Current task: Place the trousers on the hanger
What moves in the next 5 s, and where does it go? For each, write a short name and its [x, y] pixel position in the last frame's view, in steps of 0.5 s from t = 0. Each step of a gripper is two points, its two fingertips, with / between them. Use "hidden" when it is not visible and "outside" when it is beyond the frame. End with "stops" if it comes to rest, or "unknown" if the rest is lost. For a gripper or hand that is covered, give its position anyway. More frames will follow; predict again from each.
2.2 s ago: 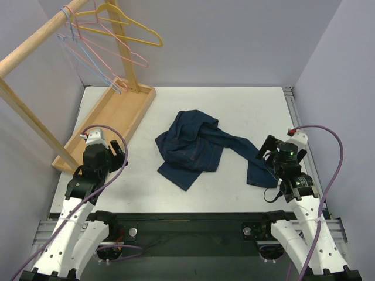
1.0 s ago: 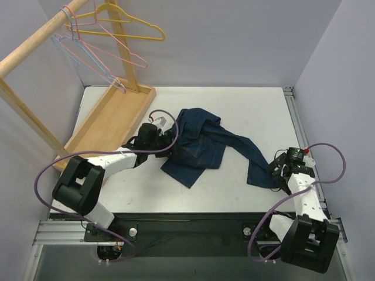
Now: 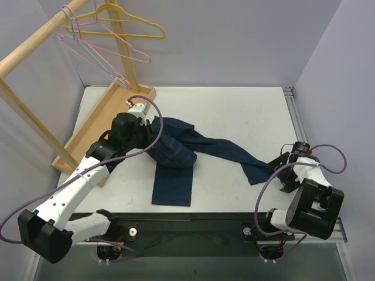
dark blue denim trousers: [196, 157] [190, 162] [180, 159] [171, 156] [173, 156] [173, 156] [173, 156] [173, 156] [173, 154] [186, 154] [194, 158]
pink wire hanger: [91, 57] [91, 57] [91, 55] [88, 53] [84, 55] [85, 55] [86, 54] [87, 53] [88, 53] [89, 55] [89, 56]
robot's left gripper: [154, 138]/[156, 138] [143, 144]/[145, 144] [121, 128]/[124, 129] [103, 128]/[124, 131] [119, 174]/[138, 169] [135, 186]/[153, 183] [144, 181]/[162, 176] [152, 177]/[153, 176] [140, 172]/[141, 172] [118, 169]/[119, 169] [101, 164]/[103, 164]
robot's right gripper: [269, 173]/[280, 189] [266, 166]/[267, 168] [291, 130]/[291, 130] [282, 130]/[292, 142] [245, 155]/[257, 163] [212, 176]/[224, 179] [194, 183]/[207, 182] [186, 190]/[198, 187] [185, 189]/[186, 189] [213, 178]/[213, 178] [267, 158]/[267, 158]

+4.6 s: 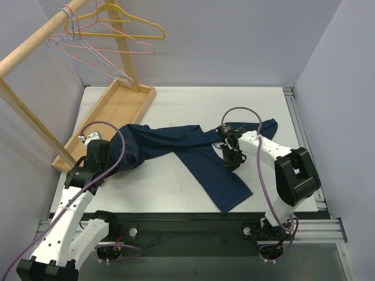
dark blue denim trousers: [191, 153] [195, 160] [200, 166] [202, 170] [202, 170] [203, 170] [205, 167] [205, 165] [205, 158] [205, 151] [205, 149]
robot's left gripper: [113, 167]/[115, 166] [96, 165]/[98, 164] [91, 165]/[93, 164] [98, 162]/[100, 161] [100, 162]/[101, 161] [101, 161]/[102, 161] [92, 156]/[94, 156] [87, 153]/[89, 153] [102, 138]/[103, 138] [101, 118]/[117, 112] [108, 146]/[125, 138]
robot's right gripper: [230, 171]/[230, 171] [276, 157]/[276, 157] [277, 160]/[285, 161] [255, 139]/[265, 144] [249, 145]/[256, 148] [255, 153]/[255, 153] [278, 146]/[278, 146] [293, 146]/[293, 146] [286, 130]/[286, 130] [274, 118]/[288, 123] [259, 124]/[274, 130]

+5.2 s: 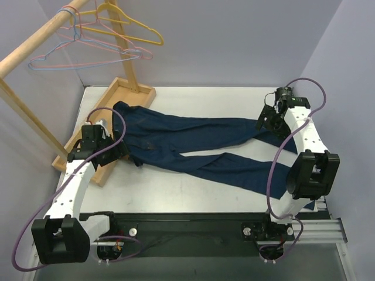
dark blue denim trousers: [205, 149] [205, 149] [204, 150] [204, 150] [201, 151] [199, 151] [199, 151] [198, 149] [196, 147] [195, 158] [195, 160]
pink wire hanger: [83, 52] [84, 52] [85, 53] [87, 54] [88, 55] [89, 55] [89, 55] [89, 56] [89, 57] [85, 60] [90, 57]
blue wire hanger: [81, 54] [82, 54] [84, 55] [85, 56] [86, 56] [86, 57] [87, 57] [87, 58] [87, 58] [81, 62] [88, 59]
robot's left gripper: [114, 159]/[131, 151] [129, 169]/[144, 161] [133, 167]/[142, 163] [127, 161]/[127, 161] [99, 157]/[99, 157] [99, 158]/[99, 158] [99, 162]/[99, 162] [93, 152]/[93, 152] [97, 154]/[97, 154] [90, 157]/[90, 156] [90, 157]/[90, 157]
robot's right gripper: [258, 133]/[273, 140] [251, 165]/[265, 173] [248, 171]/[262, 179] [248, 173]/[261, 182] [252, 167]/[264, 176] [262, 157]/[273, 167] [263, 161]/[265, 163] [273, 136]/[273, 136] [284, 176]/[285, 176] [299, 185]/[300, 186] [265, 166]/[274, 171]

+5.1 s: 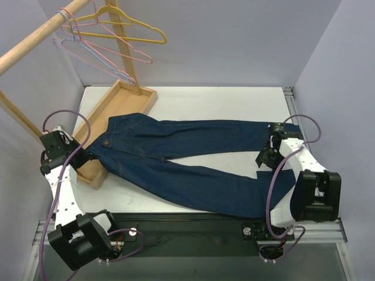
dark blue denim trousers: [195, 160] [195, 160] [195, 160] [195, 158] [197, 154] [199, 149] [199, 147] [196, 146] [193, 143] [190, 140] [190, 140]
pink wire hanger: [91, 57] [84, 60] [88, 58] stops
blue wire hanger: [90, 58] [81, 62] [85, 60] [83, 59] [85, 58] [87, 57] [87, 56] [85, 58] [83, 58] [84, 55] [86, 57]
robot's left gripper: [90, 157]/[90, 157] [90, 157]/[90, 157] [90, 157]/[90, 157] [91, 155]/[91, 155] [94, 149]/[94, 149] [78, 127]/[78, 127] [82, 141]/[82, 141] [85, 137]/[85, 137] [86, 128]/[86, 128] [88, 124]/[88, 124] [88, 125]/[94, 120]
robot's right gripper: [261, 168]/[270, 172] [255, 174]/[263, 176] [263, 176]/[263, 176] [287, 162]/[287, 162] [312, 152]/[312, 152] [323, 148]/[323, 148] [322, 148]/[322, 148] [314, 145]/[314, 145] [313, 136]/[313, 136] [307, 134]/[307, 134] [302, 127]/[302, 127]

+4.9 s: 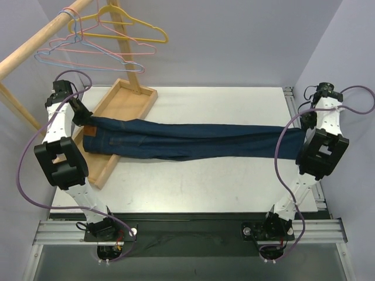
dark blue denim trousers: [190, 140] [190, 140] [190, 140] [190, 140] [192, 141] [192, 141] [192, 142] [191, 143] [190, 145] [188, 147] [186, 147]
robot's left gripper: [90, 123]/[91, 123] [88, 124]/[102, 113] [91, 142]/[106, 132] [101, 155]/[114, 144] [112, 145]/[113, 143] [113, 147]/[115, 146] [113, 148]/[115, 146] [113, 149]/[114, 148] [111, 154]/[113, 153] [106, 158]/[108, 157] [105, 158]/[106, 156]
robot's right gripper: [304, 129]/[304, 129] [287, 115]/[295, 126] [267, 126]/[278, 134] [225, 133]/[237, 138] [178, 136]/[188, 138] [161, 133]/[170, 135] [158, 138]/[166, 141] [157, 135]/[166, 138] [158, 115]/[167, 118] [201, 114]/[211, 118] [239, 136]/[248, 142]

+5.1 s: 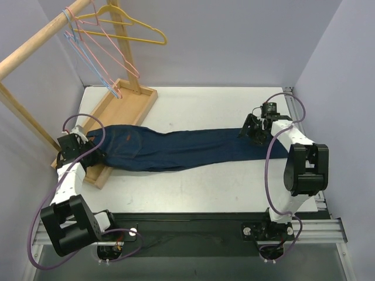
dark blue denim trousers: [186, 148] [186, 146] [187, 146] [186, 148] [183, 150] [182, 152] stops
wooden clothes rack: [85, 98] [85, 98] [85, 98] [85, 98] [85, 98] [84, 99] [84, 101] [89, 107] stops
yellow plastic hanger: [118, 28] [118, 28] [118, 27] [118, 28] [118, 28] [116, 28] [118, 29] [138, 42] [140, 44] [136, 44] [137, 43]
pink wire hanger: [107, 47] [107, 47] [108, 47] [107, 47] [107, 47] [105, 47] [106, 48] [122, 58] [123, 60] [117, 60] [116, 59]
pink wire hanger: [92, 60] [91, 60] [93, 60] [91, 60] [91, 60] [89, 60] [88, 61] [101, 72] [103, 72] [101, 71] [100, 71]
blue wire hanger: [90, 61] [87, 61] [89, 61] [87, 61] [88, 61] [86, 62] [86, 63] [98, 74] [99, 74] [95, 72] [95, 72]
robot's left gripper: [104, 156]/[106, 155] [104, 148]/[106, 147] [114, 138]/[116, 138] [109, 152]/[111, 151] [96, 174]/[110, 162] [95, 175]/[109, 161] [96, 173]/[108, 157] [95, 176]/[104, 159] [96, 174]/[101, 163] [99, 163]/[100, 161] [98, 142]/[101, 140]
robot's right gripper: [238, 138]/[248, 143] [236, 144]/[245, 149] [217, 140]/[227, 144] [209, 139]/[218, 143] [207, 141]/[216, 145] [205, 142]/[214, 146] [203, 144]/[212, 148] [203, 144]/[212, 148] [203, 145]/[211, 149] [202, 145]/[211, 149] [198, 139]/[207, 144]

